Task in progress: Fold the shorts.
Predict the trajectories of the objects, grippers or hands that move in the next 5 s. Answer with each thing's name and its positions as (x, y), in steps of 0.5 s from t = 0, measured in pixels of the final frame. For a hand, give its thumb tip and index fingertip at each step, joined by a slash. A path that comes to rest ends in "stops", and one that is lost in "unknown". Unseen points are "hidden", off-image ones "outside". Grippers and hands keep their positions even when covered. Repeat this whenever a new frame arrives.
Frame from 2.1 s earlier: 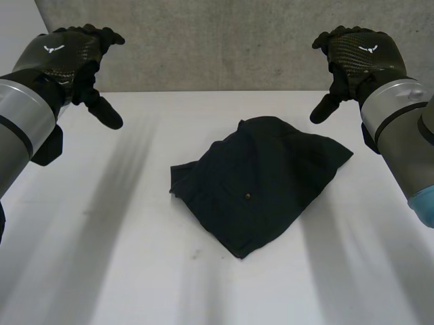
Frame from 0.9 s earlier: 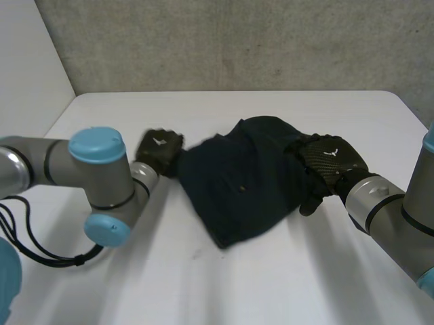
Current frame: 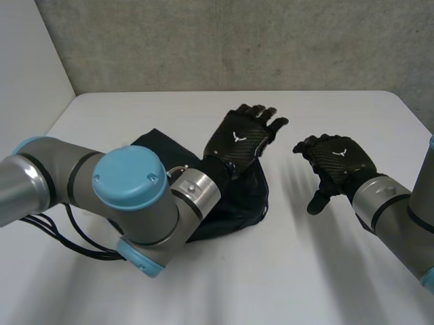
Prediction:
dark shorts: (190, 193) (175, 207) (261, 179) (262, 184) (262, 184) (262, 184) (262, 184) (262, 184) (262, 184) (252, 158) (240, 146)
left robot hand: (256, 160)/(285, 121) (164, 139)/(186, 68) (148, 181)/(167, 115) (170, 214)/(184, 157) (174, 259)/(201, 211) (169, 242)/(195, 192) (163, 224)/(188, 173) (172, 237)/(193, 199) (168, 228)/(184, 208) (133, 152)/(151, 128) (116, 87)/(132, 62)
right robot hand: (312, 211)/(295, 150) (265, 239)/(235, 179) (321, 139)/(313, 114) (337, 190)/(319, 144) (339, 235)/(319, 196) (341, 227)/(322, 198) (342, 220)/(325, 200) (344, 222)/(327, 202) (344, 224)/(328, 204) (372, 147)/(352, 121) (364, 92)/(345, 65)

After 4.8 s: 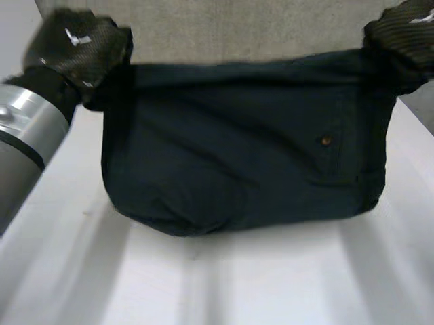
dark shorts: (244, 139) (234, 156) (218, 37) (221, 167) (239, 213) (244, 173) (246, 177) (248, 178) (250, 178) (236, 177) (237, 182)
left robot hand: (108, 98)/(128, 68) (128, 69)/(138, 53) (98, 28)/(108, 10) (138, 223)/(151, 202) (112, 252)/(139, 223) (172, 125)/(181, 110) (184, 125)/(198, 66) (174, 151)/(187, 89) (163, 177)/(176, 113) (151, 189)/(161, 125) (201, 179)/(217, 118)
right robot hand: (393, 89)/(370, 58) (320, 96)/(307, 76) (332, 30)/(320, 8) (309, 202)/(292, 180) (339, 276)/(313, 252) (313, 154)/(302, 139) (324, 144)/(315, 87) (303, 144)/(289, 102) (281, 145)/(263, 118) (193, 188)/(174, 176) (247, 173)/(232, 134)

